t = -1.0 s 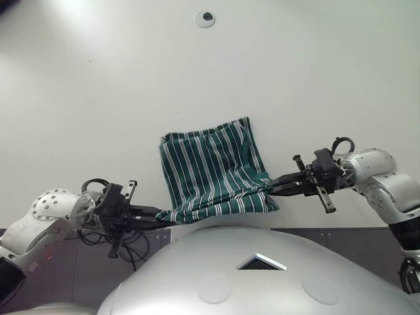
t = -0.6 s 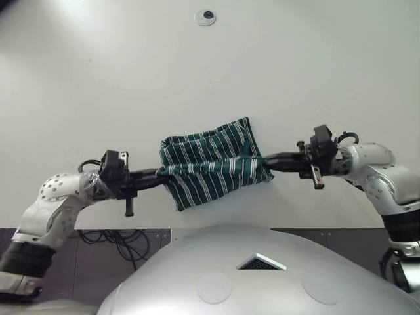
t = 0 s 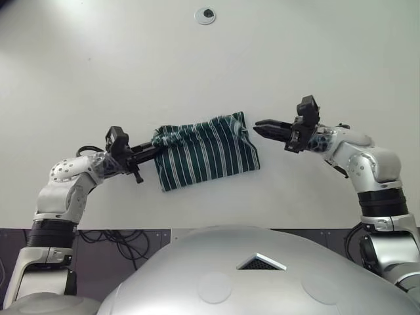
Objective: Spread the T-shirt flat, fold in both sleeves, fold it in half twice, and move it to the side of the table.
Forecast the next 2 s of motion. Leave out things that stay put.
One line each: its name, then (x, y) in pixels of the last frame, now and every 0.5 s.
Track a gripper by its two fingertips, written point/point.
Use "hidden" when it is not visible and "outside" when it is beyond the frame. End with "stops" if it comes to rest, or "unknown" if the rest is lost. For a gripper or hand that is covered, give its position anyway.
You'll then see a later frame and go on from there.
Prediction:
green striped T-shirt: (206, 151) (202, 137) (207, 122) (252, 101) (296, 79)
left gripper: (165, 139)/(168, 146) (140, 106)/(148, 109) (118, 76)/(131, 76) (109, 57)/(128, 58) (100, 38)/(125, 39)
right gripper: (255, 123)/(253, 128) (222, 115)/(220, 126) (206, 105)/(203, 118) (256, 80)/(246, 89) (306, 56)/(289, 60)

